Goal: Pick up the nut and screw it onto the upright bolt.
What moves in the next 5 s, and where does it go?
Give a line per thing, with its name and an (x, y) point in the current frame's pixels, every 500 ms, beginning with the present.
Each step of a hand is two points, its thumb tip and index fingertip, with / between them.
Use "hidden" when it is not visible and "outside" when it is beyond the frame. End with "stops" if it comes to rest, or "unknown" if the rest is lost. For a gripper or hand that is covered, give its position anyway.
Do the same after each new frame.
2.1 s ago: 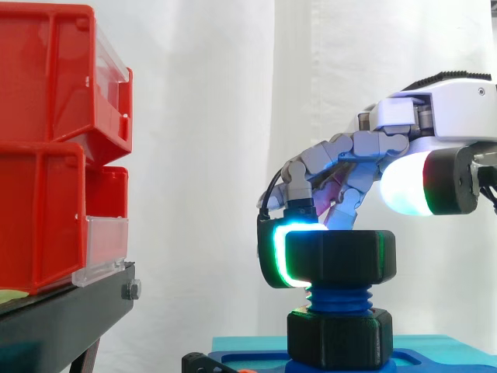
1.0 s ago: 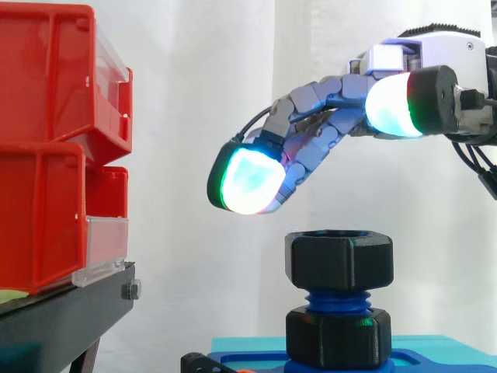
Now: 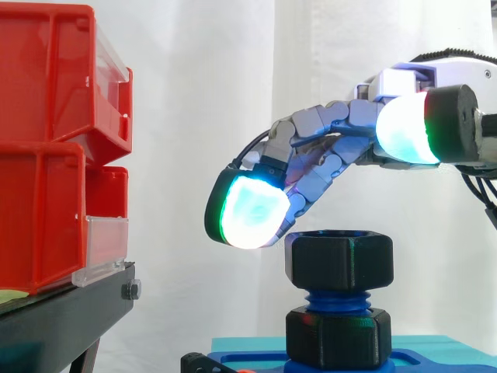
five-fingered robot hand: (392, 131)/(245, 239) (396, 148)/(269, 249) (397, 162)/(312, 270) (384, 118)/(317, 222) (383, 111)/(276, 218) (382, 104)/(236, 214) (393, 112)/(227, 229) (412, 131)/(240, 258) (417, 148)/(249, 264) (424, 171)/(272, 267) (420, 161)/(315, 261)

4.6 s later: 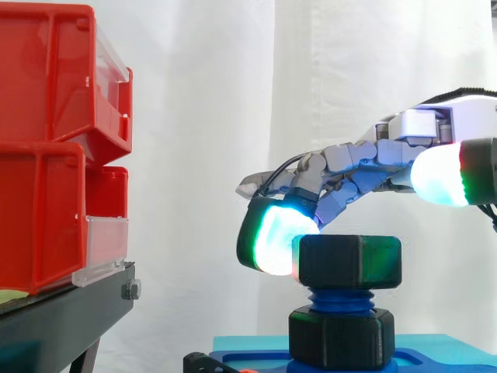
black hex nut: (347, 262) (339, 266) (336, 267) (336, 267) (336, 267) (338, 267) (343, 266) (342, 267) stops
five-fingered robot hand: (426, 176)/(277, 267) (419, 157)/(324, 260) (412, 149)/(325, 256) (406, 149)/(295, 254) (399, 149)/(264, 253) (393, 156)/(258, 260) (392, 174)/(279, 272) (394, 185)/(309, 286) (388, 169)/(320, 273) (375, 136)/(262, 228) (370, 156)/(240, 251)

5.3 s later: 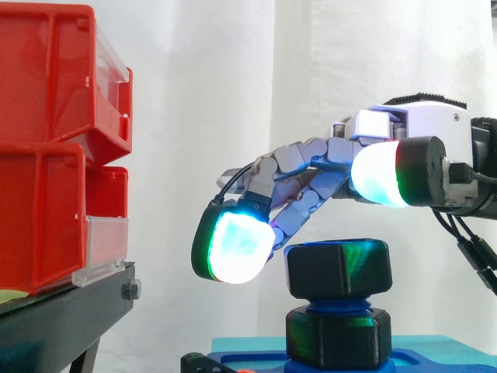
five-fingered robot hand: (367, 175)/(233, 274) (377, 190)/(253, 291) (377, 189)/(269, 287) (381, 187)/(292, 288) (371, 136)/(306, 242) (366, 100)/(309, 204) (372, 124)/(291, 232) (377, 148)/(273, 261) (382, 168)/(261, 283) (382, 171)/(281, 285) (383, 174)/(309, 290)

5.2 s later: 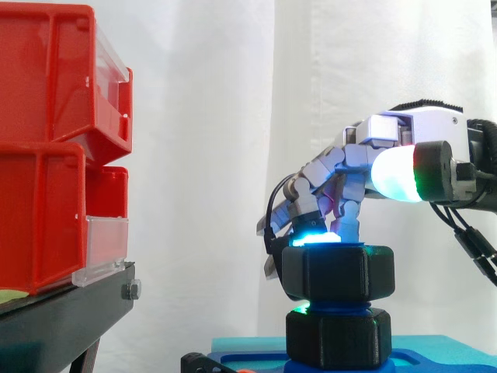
five-fingered robot hand: (384, 175)/(320, 292) (375, 128)/(296, 233) (373, 125)/(261, 232) (380, 155)/(252, 270) (383, 155)/(255, 274) (383, 162)/(272, 274) (385, 166)/(303, 274) (379, 131)/(295, 235) (372, 129)/(260, 227) (379, 158)/(254, 258) (387, 173)/(266, 272)

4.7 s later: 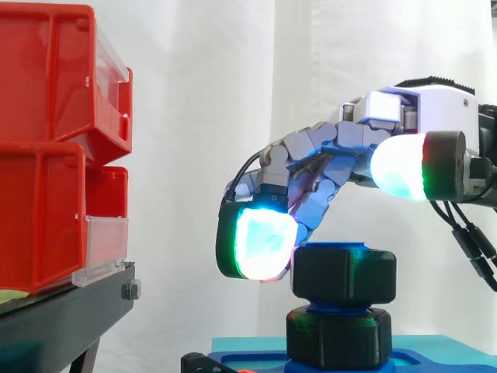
black hex nut: (343, 276) (342, 276) (341, 277) (339, 278) (338, 279) (338, 279) (338, 279) (340, 278) (342, 278) (341, 277) (334, 281)
five-fingered robot hand: (385, 168)/(259, 272) (388, 176)/(270, 272) (387, 172)/(283, 266) (385, 166)/(296, 259) (382, 159)/(310, 252) (385, 162)/(280, 260) (388, 166)/(251, 268) (391, 174)/(259, 269) (392, 184)/(270, 271) (394, 190)/(290, 276) (397, 191)/(317, 283)

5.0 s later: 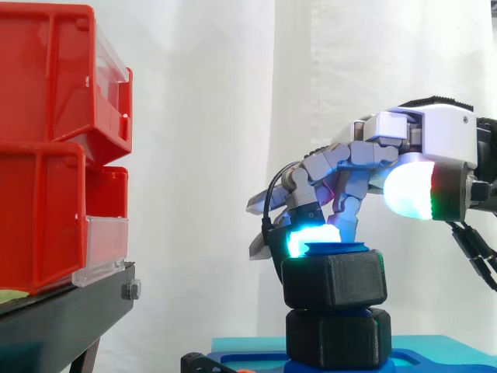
five-fingered robot hand: (397, 191)/(317, 283) (389, 153)/(283, 240) (384, 132)/(246, 212) (384, 139)/(203, 207) (394, 162)/(214, 245) (410, 197)/(235, 279) (409, 190)/(250, 271) (409, 192)/(263, 272) (414, 204)/(278, 283) (415, 201)/(283, 281) (407, 180)/(266, 265)

